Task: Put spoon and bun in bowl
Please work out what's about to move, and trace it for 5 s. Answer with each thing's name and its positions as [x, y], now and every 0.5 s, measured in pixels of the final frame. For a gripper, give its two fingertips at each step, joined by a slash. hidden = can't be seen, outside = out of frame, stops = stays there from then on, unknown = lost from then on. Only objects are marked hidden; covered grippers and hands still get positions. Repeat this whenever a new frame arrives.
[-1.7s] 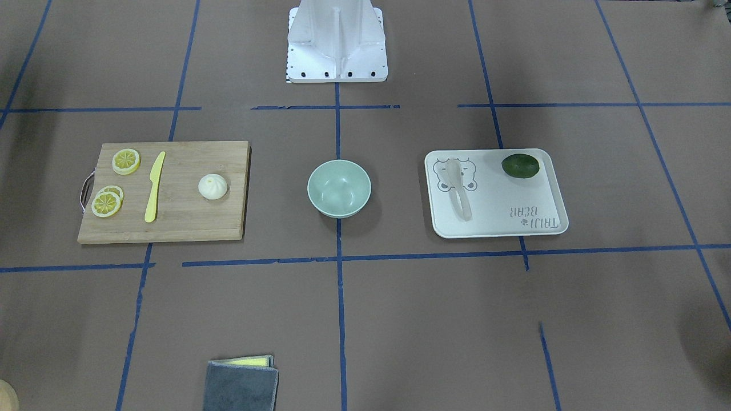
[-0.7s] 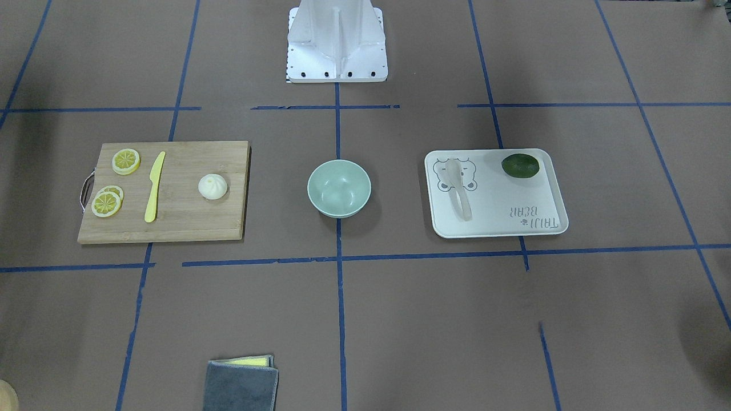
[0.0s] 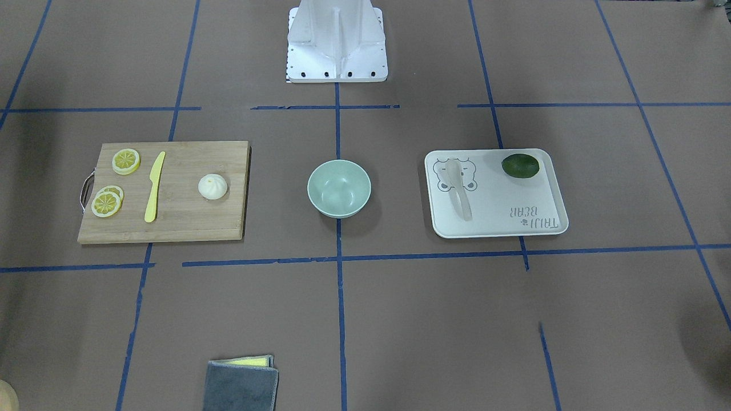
white spoon: [459, 188] [459, 188] [459, 188] [459, 188] [459, 188] [459, 188] [454, 189] [430, 191] [406, 194] [384, 196] [362, 198]
robot's left gripper: outside [669, 183]/[622, 161] [567, 191]/[529, 183] [500, 198]/[469, 198] [479, 194]/[450, 195] [473, 196]/[448, 196] [462, 197]/[455, 197] [450, 195]/[443, 196] [415, 192]/[408, 193] [383, 201]/[377, 205] [367, 200]/[361, 204]

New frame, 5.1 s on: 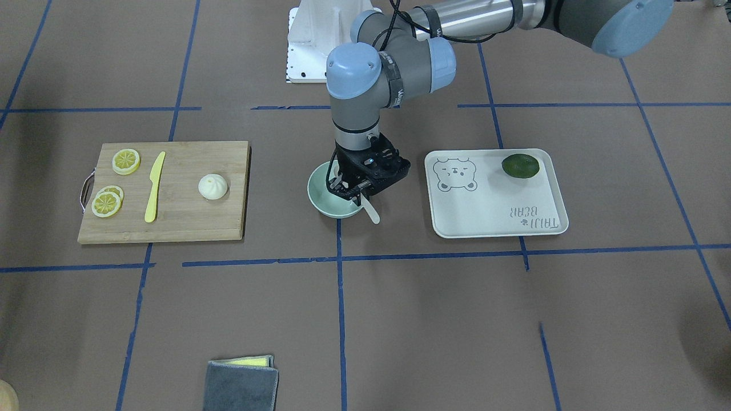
robot's left gripper: [365, 199]/[359, 203] [361, 196]/[352, 201] [373, 187]/[352, 194] [439, 175]/[395, 170] [592, 203]/[539, 188] outside/[706, 196] outside outside outside stops
robot's right gripper: outside outside outside outside [25, 165]/outside [125, 168]/[73, 179] [205, 166]/[158, 174] [237, 161]/[194, 168] [231, 179]/[188, 184] [230, 191]/[188, 195] [226, 195]/[200, 197]

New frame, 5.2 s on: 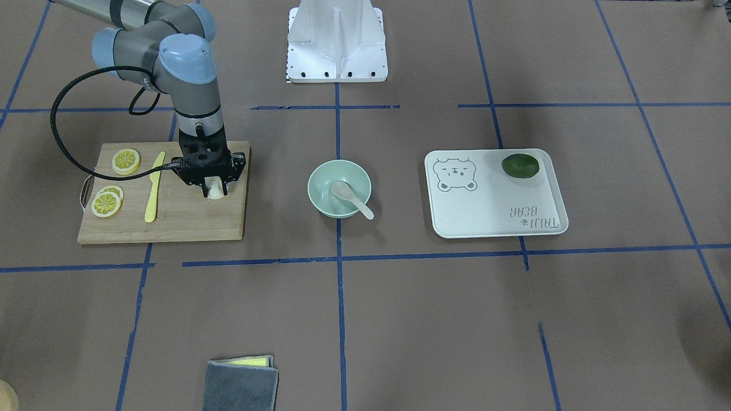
white bun: [212, 186] [241, 180] [270, 174] [303, 177] [338, 183] [335, 188] [329, 192] stops
robot's right gripper: [224, 195]/[205, 197] [231, 191]/[227, 191] [273, 181]/[269, 181] [334, 185]/[331, 185] [345, 192]/[332, 193] [356, 188]/[314, 190] [274, 206]/[225, 215] [73, 228]/[10, 246] outside outside outside

